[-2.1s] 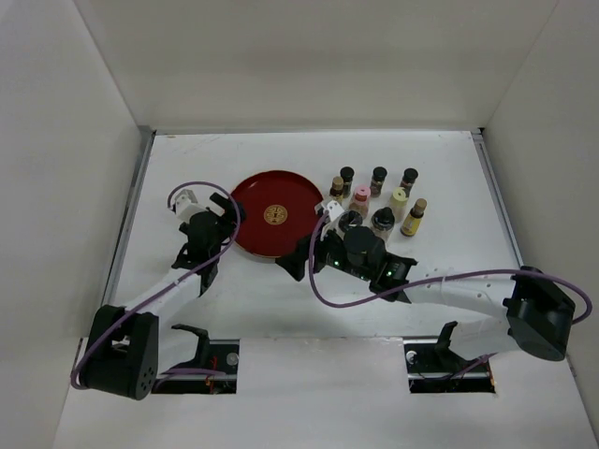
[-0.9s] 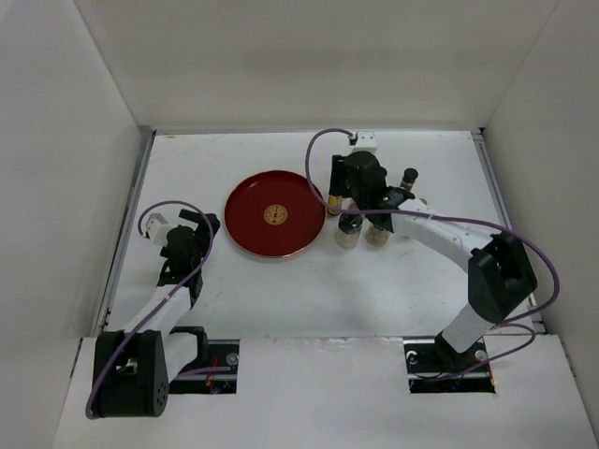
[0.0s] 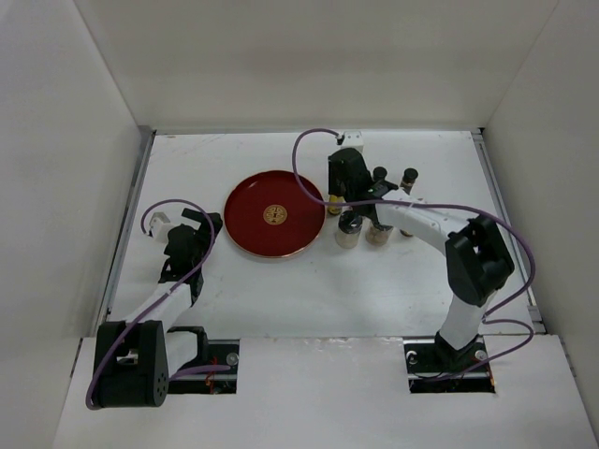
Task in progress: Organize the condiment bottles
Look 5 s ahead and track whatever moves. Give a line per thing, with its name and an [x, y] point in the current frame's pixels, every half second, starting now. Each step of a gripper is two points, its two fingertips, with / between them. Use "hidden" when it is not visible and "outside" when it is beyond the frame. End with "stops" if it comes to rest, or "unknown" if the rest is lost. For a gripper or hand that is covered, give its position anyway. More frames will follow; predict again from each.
yellow-label sauce bottle: [336, 195] [313, 164] [278, 173] [259, 179] stops
black-lidded jar of white seasoning: [349, 229] [349, 229] [349, 229] [349, 229] [349, 229] [349, 229] [349, 229] [349, 229] [350, 228] [337, 216] [308, 196]
robot's right gripper: [333, 179]/[343, 178] [311, 149]/[322, 147] [260, 165]/[269, 162] [253, 169]/[262, 165] [246, 168]/[264, 163] [255, 164]/[276, 158] [335, 201]/[349, 198] [346, 215]/[360, 213] [346, 210]/[350, 209] [329, 179]/[334, 179] [283, 170]/[288, 169]

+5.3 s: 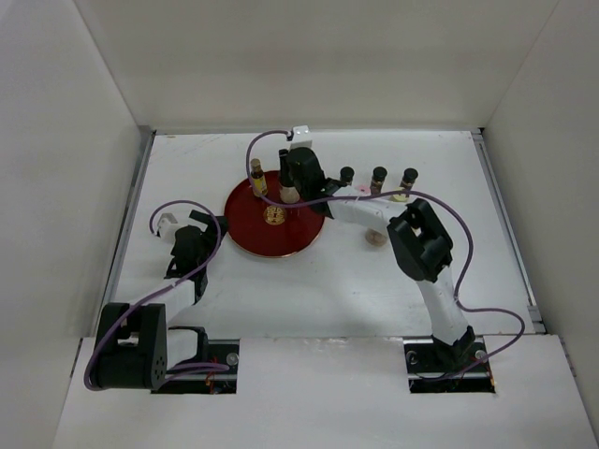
black-lidded jar of tan seasoning: [380, 226] [380, 226] [380, 226] [380, 226] [369, 215] [306, 198] [250, 202] [243, 204] stops
robot's right gripper: [283, 167]/[291, 165] [310, 164]/[318, 163] [377, 202]/[395, 204] [381, 212]/[393, 214] [383, 204]/[392, 205] [299, 183]/[308, 181] [245, 186]/[253, 183] [233, 192]/[249, 186] [298, 176]/[302, 174] [417, 185]/[436, 194] [414, 200]/[425, 205]

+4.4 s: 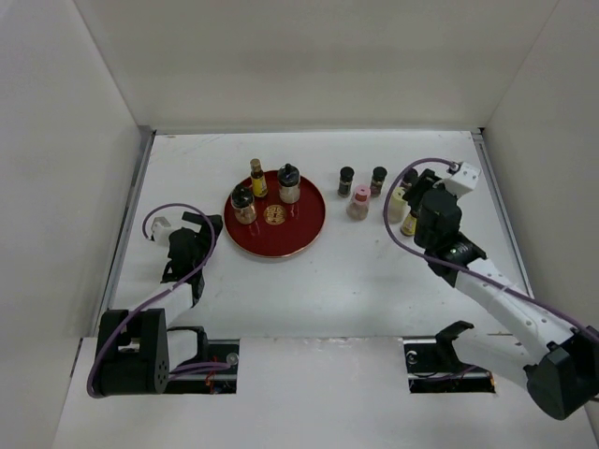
yellow-label sauce bottle: [414, 217] [414, 217] [415, 214] [375, 200] [295, 195] [280, 199] [273, 201] stops
pink-capped shaker: [359, 203] [359, 203] [359, 203] [359, 203] [359, 203] [359, 203] [359, 203] [359, 203] [359, 203] [359, 202] [326, 196]
robot's right gripper: [415, 177]/[432, 184] [412, 198]/[427, 205] [419, 200]/[429, 204] [384, 187]/[395, 190] [290, 182]/[300, 181] [268, 186]/[277, 184] [255, 188]/[275, 183] [321, 171]/[325, 171] [353, 190]/[376, 191] [353, 192]/[369, 193] [330, 187]/[347, 186]

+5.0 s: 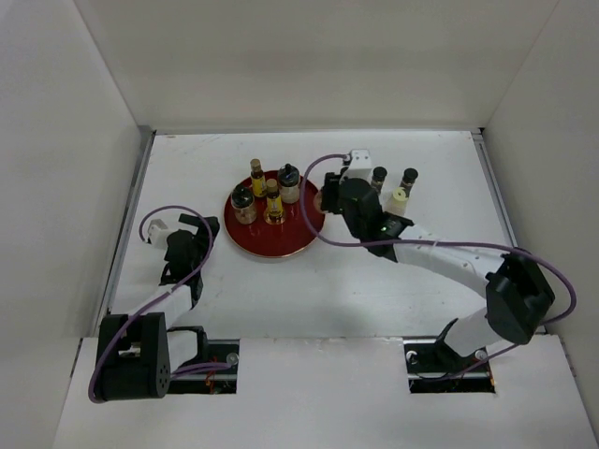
pink-capped shaker: [323, 195] [258, 222] [253, 228] stops
cream-capped shaker: [396, 205] [396, 205] [396, 205] [396, 205] hidden hidden [353, 201] [284, 227] [279, 235] stops
robot's right gripper: [323, 188]/[340, 187] [254, 216]/[269, 210] [242, 226]/[262, 217] [282, 206]/[297, 200] [388, 182]/[409, 187] [394, 190]/[409, 194] [352, 187]/[369, 189] [277, 219]/[292, 214] [267, 228]/[289, 220] [326, 179]/[332, 179] [337, 172]/[358, 173]

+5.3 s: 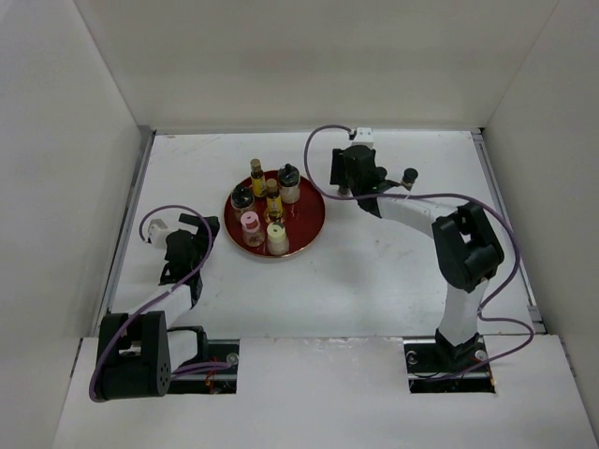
small black-capped spice bottle: [345, 181] [341, 182] [329, 188] [308, 200] [290, 210] stops
small black-capped spice bottle: [377, 181] [377, 181] [377, 181] [377, 181] [377, 181] [377, 181] [377, 181] [377, 181] [358, 176] [323, 187] [309, 196]
robot's right gripper: [335, 170]/[356, 170] [341, 174]/[355, 173] [309, 182]/[323, 180] [285, 202]/[298, 198] [279, 206]/[301, 200] [322, 176]/[338, 175] [371, 168]/[390, 172] [374, 166]/[387, 168] [369, 163]/[382, 165] [311, 173]/[325, 172] [303, 186]/[316, 184]

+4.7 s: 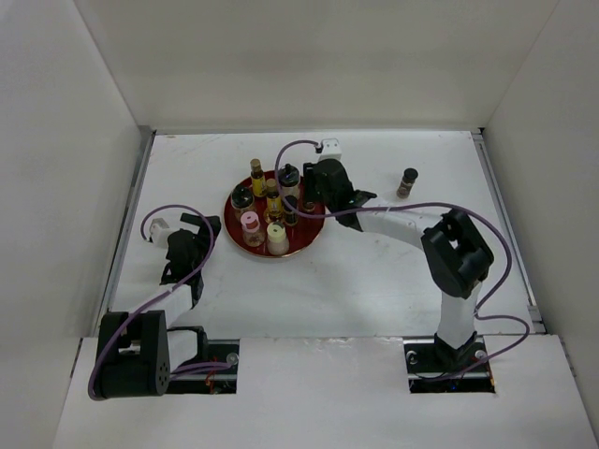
small black-capped spice bottle: [407, 183] [407, 183] [407, 183] [406, 183] [401, 182] [395, 182] [328, 206] [308, 221] hidden hidden [307, 223]
robot's right gripper: [304, 184]/[317, 182] [299, 187]/[317, 184] [321, 177]/[333, 177] [407, 163]/[428, 171] [404, 170]/[421, 176] [398, 172]/[412, 177] [323, 202]/[337, 200] [304, 218]/[318, 215] [296, 220]/[312, 215] [291, 221]/[315, 213] [331, 194]/[363, 194]

